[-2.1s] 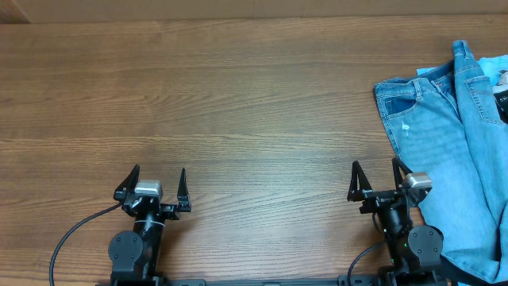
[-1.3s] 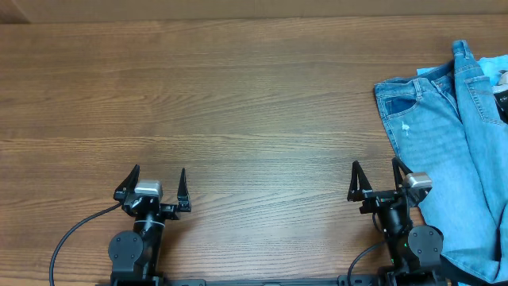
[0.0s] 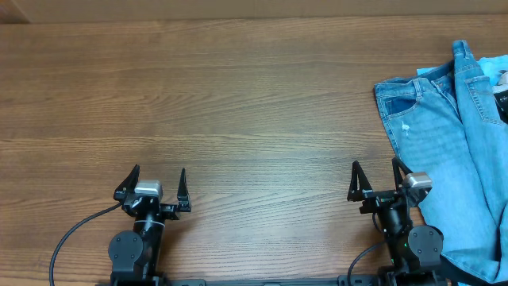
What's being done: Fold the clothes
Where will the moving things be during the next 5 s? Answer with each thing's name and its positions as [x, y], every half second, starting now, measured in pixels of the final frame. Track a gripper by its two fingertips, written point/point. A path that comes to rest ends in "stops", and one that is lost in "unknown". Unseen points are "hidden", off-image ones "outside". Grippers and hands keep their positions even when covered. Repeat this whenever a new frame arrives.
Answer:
blue denim jeans: [459, 160] [459, 160] [459, 160] [459, 160] [459, 160] [459, 160] [457, 156] [433, 140] [341, 146] [266, 151] [257, 153]
robot's right gripper: [354, 163]/[392, 159] [358, 162]/[397, 159] [358, 161]/[397, 159] [384, 81]/[431, 92] [372, 75]/[399, 88] [372, 90]/[393, 106] [387, 99]/[388, 100] [426, 14]/[429, 15] [218, 58]/[220, 57] [134, 134]/[156, 120] [300, 54]/[345, 51]

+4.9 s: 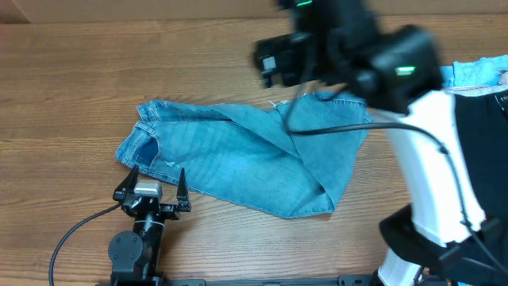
robot's left gripper: [138, 167]/[181, 169] [120, 176]/[168, 175] [112, 138]/[153, 128] [103, 163]/[134, 139] [132, 167]/[137, 163] [121, 172]/[143, 155] [124, 166]/[146, 154] [134, 159]/[138, 157] [141, 148]/[141, 148] [155, 201]/[156, 201] [119, 151]/[146, 133]
robot's right gripper: [254, 63]/[297, 52] [331, 47]/[376, 49] [306, 62]/[336, 52] [248, 96]/[265, 81] [251, 98]/[267, 85] [255, 100]/[270, 87] [256, 101]/[271, 88] [256, 101]/[271, 88] [248, 69]/[264, 60] [241, 54]/[256, 46] [249, 56]/[265, 50]

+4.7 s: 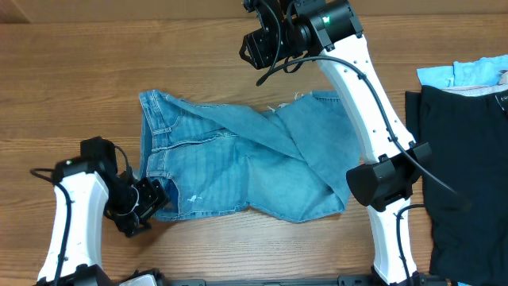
blue denim jeans: [251, 156] [251, 156] [251, 156] [244, 150] [225, 133] [225, 133] [225, 133] [225, 136] [227, 141] stops
robot's left gripper: [151, 226]/[173, 206] [110, 110]/[130, 99] [142, 112]/[156, 105] [153, 94]/[153, 94] [110, 60]/[139, 52] [113, 126]/[145, 113] [117, 135]/[145, 134] [135, 156]/[138, 155] [106, 174]/[135, 163] [159, 151]/[164, 150] [159, 154]/[172, 149]
robot's right gripper: [242, 56]/[257, 49] [303, 46]/[332, 45] [313, 45]/[349, 46] [313, 45]/[349, 46] [313, 45]/[349, 46] [313, 45]/[349, 46] [313, 45]/[349, 46] [313, 45]/[349, 46] [313, 45]/[349, 46] [310, 42]/[345, 44] [263, 118]/[288, 109]

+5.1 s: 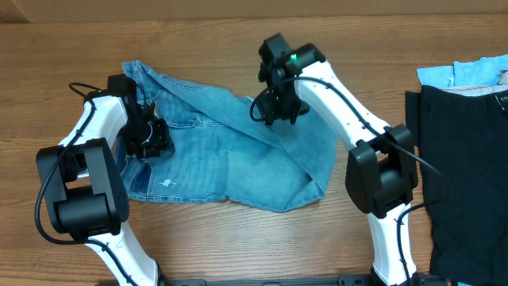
blue denim jeans: [227, 142] [226, 142] [226, 142] [226, 143] [232, 146] [234, 147] stops
robot's left gripper: [159, 154]/[173, 149] [159, 154]/[173, 149] [159, 154]/[174, 148] [159, 154]/[173, 149] [153, 154]/[166, 149] [131, 158]/[144, 152] stops
robot's right gripper: [266, 123]/[287, 115] [261, 111]/[276, 107] [260, 116]/[268, 113] [355, 77]/[355, 77] [419, 124]/[419, 125] [395, 89]/[395, 89] [420, 141]/[420, 141] [376, 107]/[401, 118] [260, 114]/[281, 102] [251, 116]/[264, 104] [260, 86]/[260, 86]

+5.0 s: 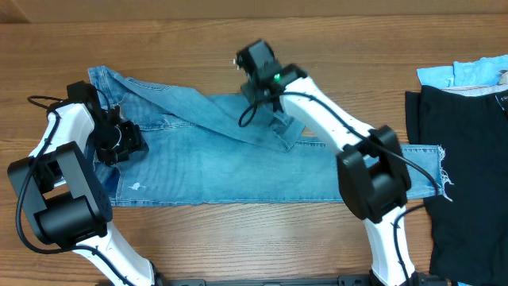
blue denim jeans: [237, 150] [239, 145] [242, 141] [257, 135] [255, 136] [252, 137] [251, 136] [239, 135] [227, 136] stops
robot's left gripper: [128, 158]/[147, 149] [128, 158]/[147, 149] [128, 158]/[145, 149] [128, 158]/[145, 149] [122, 150]/[143, 137] [118, 86]/[118, 86] [124, 98]/[124, 98] [88, 100]/[89, 100] [74, 132]/[95, 121] [75, 147]/[90, 136] [91, 133]/[91, 133]
robot's right gripper: [260, 86]/[260, 86] [382, 29]/[382, 29] [432, 49]/[432, 49] [450, 70]/[450, 70] [413, 34]/[441, 60] [396, 66]/[400, 68] [346, 103]/[346, 104] [348, 102]/[349, 102] [351, 106]/[356, 107] [374, 106]/[380, 108] [374, 106]/[380, 108]

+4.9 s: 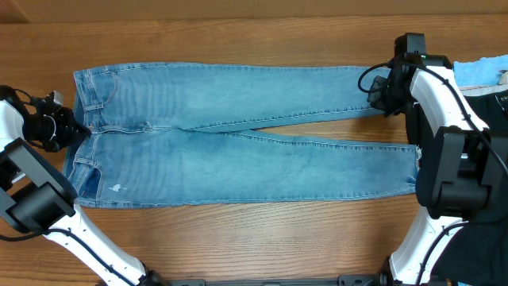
blue denim jeans: [229, 134] [227, 134] [225, 134] [219, 137] [218, 137] [218, 137] [218, 132] stops
robot's left gripper: [90, 133]/[91, 133] [77, 123]/[77, 123] [75, 124]/[75, 124] [67, 136]/[67, 136] [55, 151]/[73, 139] [61, 156]/[80, 144] [62, 154]/[79, 144] [60, 153]/[73, 145] [67, 157]/[67, 157] outside/[30, 75] [2, 101]/[42, 70]
robot's right gripper: [374, 106]/[380, 108] [384, 96]/[392, 98] [396, 103]/[396, 103] [391, 103]/[391, 103] [384, 102]/[392, 104] [397, 151]/[397, 151] [392, 133]/[392, 133] [392, 133]/[392, 133] [393, 133]/[393, 133] [400, 87]/[423, 100] [405, 98]/[436, 116]

